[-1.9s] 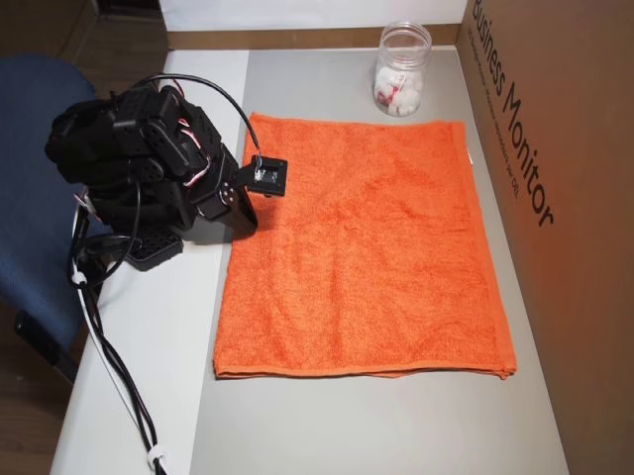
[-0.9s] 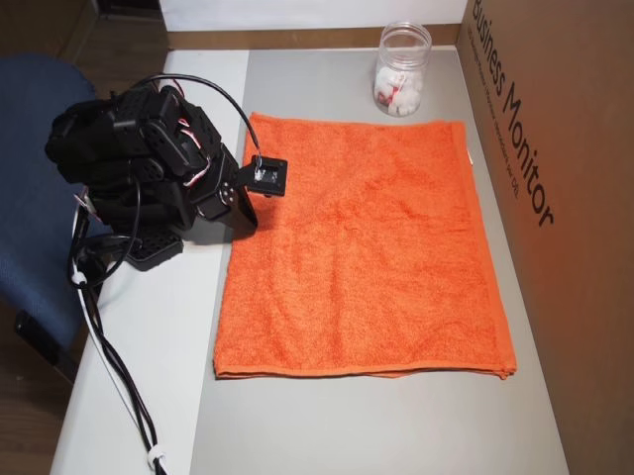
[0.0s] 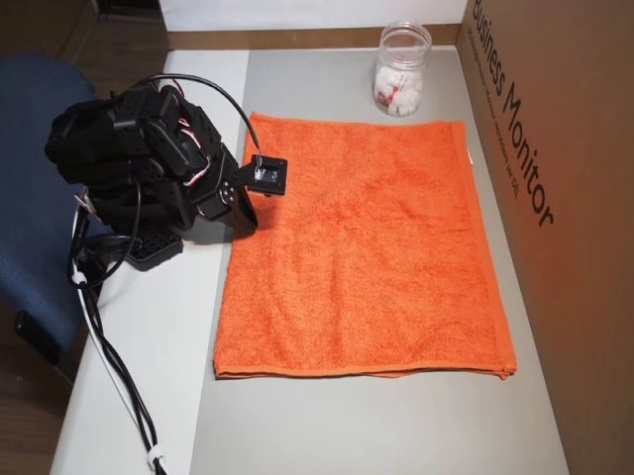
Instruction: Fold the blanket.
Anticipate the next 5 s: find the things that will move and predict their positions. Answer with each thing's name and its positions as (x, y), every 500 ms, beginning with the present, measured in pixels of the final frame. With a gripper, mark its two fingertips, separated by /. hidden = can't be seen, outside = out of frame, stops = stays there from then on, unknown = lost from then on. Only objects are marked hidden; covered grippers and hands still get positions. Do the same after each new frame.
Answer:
black gripper: (249, 233)/(255, 230) (241, 226)/(248, 223) (257, 179)/(263, 177) (266, 135)/(271, 133) (255, 98)/(272, 100) (235, 84)/(260, 83) (224, 107)/(255, 109) (228, 109)/(257, 114) (228, 116)/(257, 120) (238, 123)/(265, 128) (243, 127)/(267, 132)

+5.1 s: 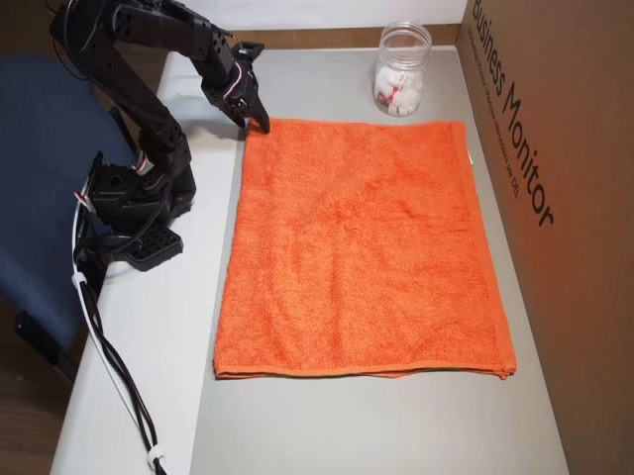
orange towel: (361, 251) (361, 251) (361, 251) (361, 251) (360, 251) (354, 246) (353, 242) (355, 240) (356, 239) (361, 244) (367, 250)
black gripper: (244, 128)/(267, 133) (246, 129)/(255, 131) (246, 130)/(266, 134) (253, 130)/(266, 134) (255, 130)/(265, 135) (250, 126)/(258, 131) (257, 112)/(266, 113) (277, 101)/(285, 99) (300, 92)/(306, 87) (334, 102)/(338, 95) (372, 116)/(373, 106)

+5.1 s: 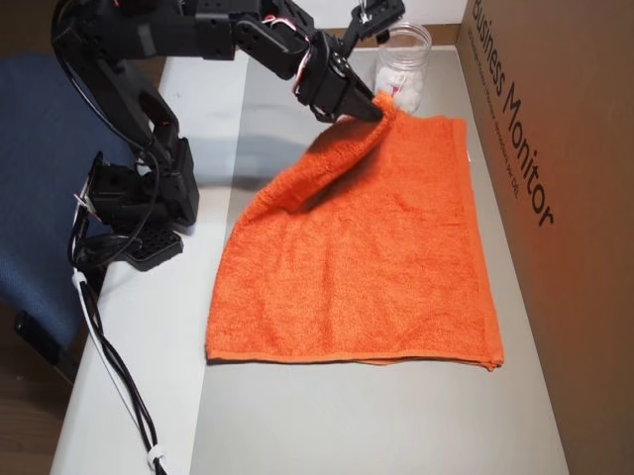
orange towel: (369, 251) (377, 262) (385, 273) (390, 280) stops
black gripper: (379, 119)/(380, 109) (405, 167)/(404, 154) (430, 215)/(428, 199) (444, 253)/(442, 235) (452, 274)/(451, 254) (466, 291)/(464, 271) (466, 312)/(465, 292) (461, 337)/(464, 305) (450, 369)/(456, 320) (423, 371)/(428, 331) (382, 339)/(388, 313)

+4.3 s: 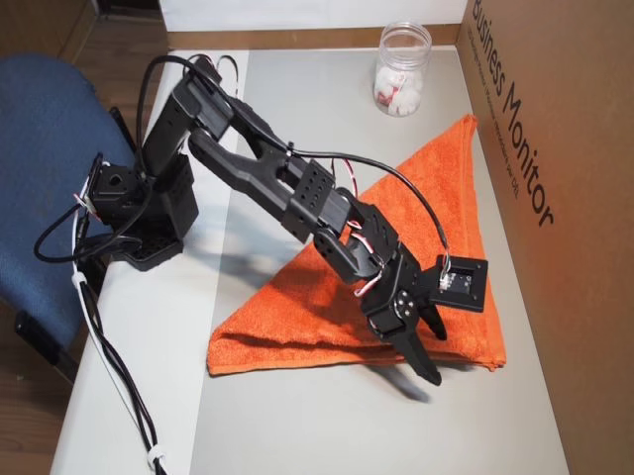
black gripper: (439, 384)/(444, 338) (398, 352)/(404, 321) (358, 319)/(364, 303) (318, 294)/(325, 287) (279, 280)/(290, 273) (240, 265)/(254, 260) (216, 287)/(233, 292) (217, 315)/(238, 319) (217, 328)/(241, 328) (214, 335)/(244, 335) (215, 337)/(243, 341)

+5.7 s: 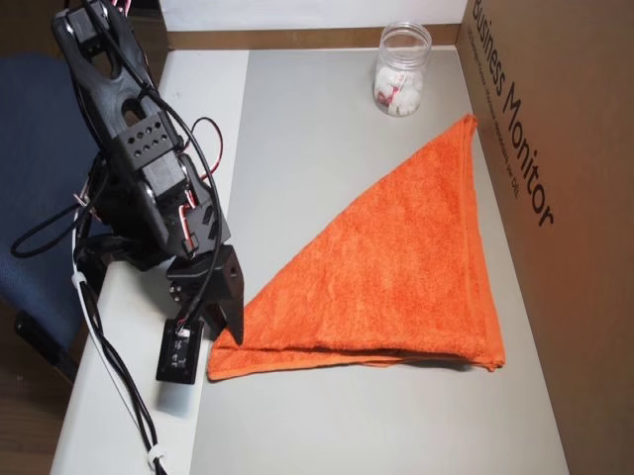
orange towel: (390, 282) (376, 289) (367, 292) (367, 292) (373, 281) (386, 267) (392, 270) (395, 272) (396, 259) (404, 237) (410, 220)
black gripper: (217, 339)/(240, 345) (198, 345)/(222, 351) (190, 344)/(216, 351) (201, 315)/(230, 319) (226, 251)/(260, 247) (262, 193)/(295, 179) (306, 185)/(330, 167) (365, 175)/(374, 152) (412, 142)/(414, 121) (448, 107)/(446, 88) (458, 78)/(452, 65)

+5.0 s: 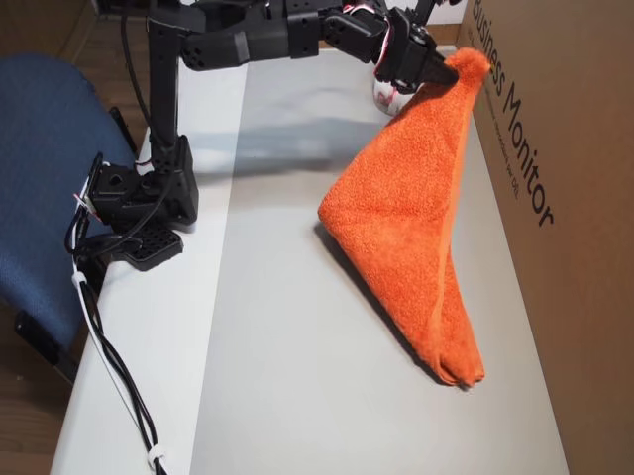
orange towel: (410, 220) (402, 232) (399, 243) stops
black gripper: (458, 78)/(452, 65) (436, 104)/(432, 93) (423, 129)/(422, 119) (415, 132)/(423, 124) (407, 131)/(417, 128) (399, 135)/(406, 136) (401, 119)/(408, 121) (415, 93)/(422, 92) (418, 87)/(424, 83) (390, 101)/(396, 93) (355, 116)/(361, 106)

